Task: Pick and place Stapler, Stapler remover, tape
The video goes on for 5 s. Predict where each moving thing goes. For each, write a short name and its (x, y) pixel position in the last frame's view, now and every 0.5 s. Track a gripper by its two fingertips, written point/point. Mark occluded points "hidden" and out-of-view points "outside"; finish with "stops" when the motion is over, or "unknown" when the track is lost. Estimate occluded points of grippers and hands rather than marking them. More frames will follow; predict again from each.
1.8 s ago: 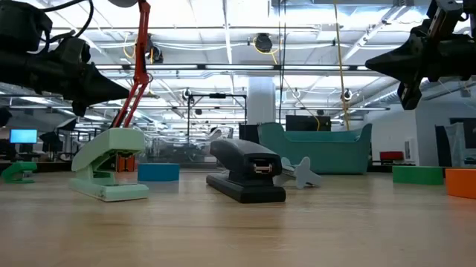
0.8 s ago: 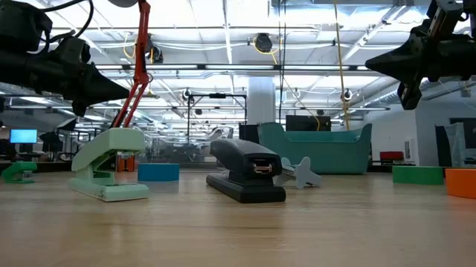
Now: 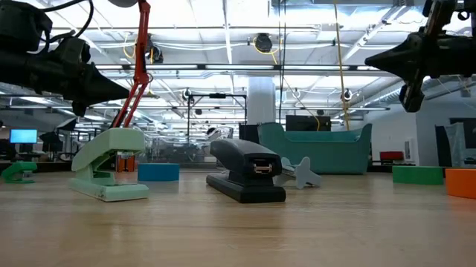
robot's left gripper: (131, 95)/(131, 93) (131, 95)/(131, 94) (130, 65)/(131, 62) outside outside (31, 42)/(29, 38) (12, 100)/(12, 95) (51, 89)/(49, 85) (54, 134)/(33, 131) (24, 160)/outside (22, 169)/outside
robot's right gripper: (366, 63)/(366, 64) (364, 67)/(364, 68) (363, 70)/(363, 71) (363, 73)/(363, 73) (362, 77)/(362, 77) (362, 79)/(362, 79) (362, 81)/(362, 81) (362, 92)/(362, 93) stops

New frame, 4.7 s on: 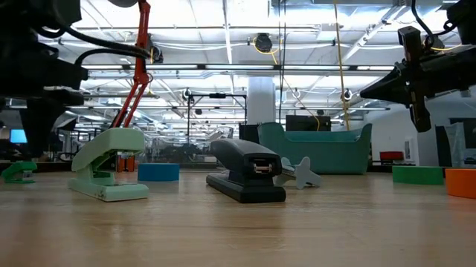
small green stapler: (19, 172) (19, 172) (20, 172) (21, 173) (23, 173) (34, 165) (77, 133) (155, 90) (181, 93) (173, 129) (191, 111)
robot's left gripper: (33, 159)/outside (9, 176)/outside (21, 178)/outside (14, 179)/outside (9, 179)/outside (20, 175)/(13, 175) (74, 140)/(70, 137) (159, 94)/(161, 91) (184, 99)/(187, 98) (173, 139)/(177, 138) (193, 118)/(196, 116)

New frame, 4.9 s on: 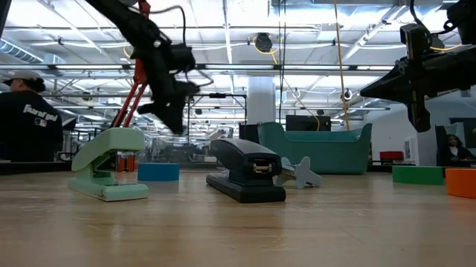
small green stapler: (178, 130) (241, 33) hidden (215, 7) (218, 14) (228, 14) (234, 12) (235, 15) (236, 16) (246, 26) (263, 41)
robot's left gripper: (181, 131)/(185, 129) (248, 34)/(250, 27) outside (207, 21)/(206, 11) (210, 24)/(208, 13) (224, 19)/(222, 8) (227, 21)/(225, 11) (226, 22)/(225, 10) (226, 21)/(224, 8) (226, 25)/(223, 5) (195, 16)/outside
robot's right gripper: (361, 95)/(361, 95) (356, 41)/(356, 41) outside/(316, 17) outside/(264, 15) outside/(237, 22) outside/(235, 23) outside/(237, 28) (237, 5)/(238, 23) (238, 8)/(238, 21) (238, 11)/(239, 22) (244, 26)/(246, 36)

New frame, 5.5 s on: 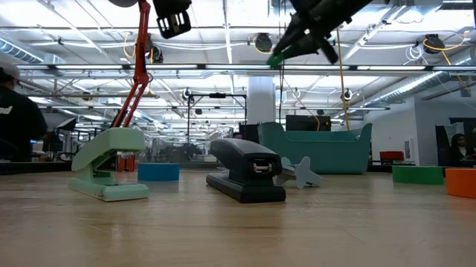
small green stapler: (280, 57) (292, 92) (294, 126) hidden hidden hidden hidden hidden hidden hidden hidden
teal plastic basket: (316, 151) (316, 151) (316, 151) (316, 151) (316, 149) (337, 148) stops
robot's left gripper: (187, 1)/outside outside outside outside outside outside outside outside (235, 11)/outside (255, 52)/(261, 39) (264, 54)/(269, 40)
robot's right gripper: (279, 54)/(283, 57) (292, 89)/(296, 90) (290, 127)/(295, 127) (289, 134)/(294, 135) (288, 152)/(293, 152) (288, 157)/(293, 158) (285, 138)/(294, 140) (301, 102)/(308, 104) (329, 72)/(334, 76) (359, 110)/(362, 112) (357, 108)/(359, 108)

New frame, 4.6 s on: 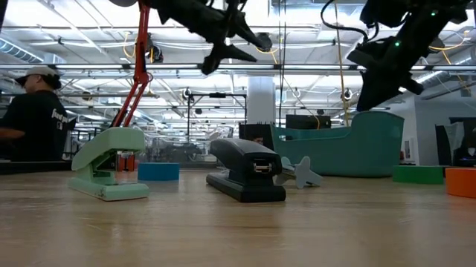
robot's left gripper: (258, 59)/(264, 46) (266, 50)/(271, 36) (268, 46)/(273, 31) (268, 46)/(273, 32) (268, 47)/(273, 32) (267, 49)/(271, 34) (266, 51)/(270, 37) (267, 49)/(271, 35) (256, 53)/(259, 38) (175, 90)/(177, 77) (114, 68)/(111, 55)
robot's right gripper: (360, 110)/(362, 111) (356, 108)/(361, 109) (358, 132)/(368, 133) (362, 136)/(368, 135) (354, 141)/(354, 141) (361, 127)/(361, 127) (395, 127)/(395, 127) (367, 121)/(367, 121) (347, 83)/(347, 83) (353, 54)/(353, 54) (351, 49)/(351, 49)

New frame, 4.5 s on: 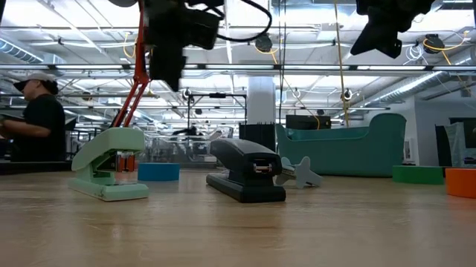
robot's left gripper: (175, 90)/(177, 77) (114, 68)/(111, 55) outside outside outside outside outside outside outside outside outside
robot's right gripper: (353, 54)/(353, 54) (351, 49)/(351, 49) (342, 51)/(342, 51) (328, 50)/(328, 50) (331, 44)/(331, 44) (327, 38)/(327, 38) (327, 37)/(327, 37) (327, 37)/(327, 37) (329, 35)/(329, 35) (331, 33)/(331, 33) (338, 27)/(338, 27)

